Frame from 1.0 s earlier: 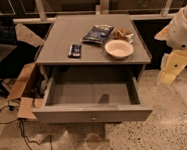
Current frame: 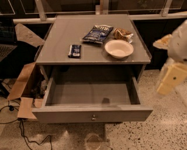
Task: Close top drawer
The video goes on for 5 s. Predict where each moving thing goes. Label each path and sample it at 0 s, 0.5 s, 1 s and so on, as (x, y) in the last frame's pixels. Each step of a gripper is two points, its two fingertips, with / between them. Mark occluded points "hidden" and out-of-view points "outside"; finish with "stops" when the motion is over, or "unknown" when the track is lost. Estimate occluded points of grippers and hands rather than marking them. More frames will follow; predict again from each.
robot gripper with yellow fingers: (153, 44)/(158, 96) (148, 64)/(141, 109) (135, 72)/(120, 110) (132, 80)/(115, 115) (128, 88)/(111, 119) (123, 96)/(108, 119) (115, 103)/(112, 110) (114, 105)/(113, 108) (115, 107)/(114, 109) (116, 111)/(115, 114) (117, 116)/(116, 118)

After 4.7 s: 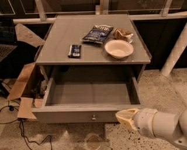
gray wooden drawer: (93, 93) (93, 93) (93, 95) (93, 98) (93, 98) (93, 96) (94, 92) (93, 88) (93, 85) (94, 83) (94, 82)
robot gripper with yellow fingers: (117, 113)/(116, 115) (117, 117)/(116, 120) (117, 120)/(116, 122) (116, 120)/(115, 122) (115, 120)/(114, 122) (113, 117)/(112, 119) (112, 113)/(111, 115) (111, 109)/(110, 111) (110, 106)/(109, 108) (110, 104)/(109, 106) (117, 104)/(108, 115)

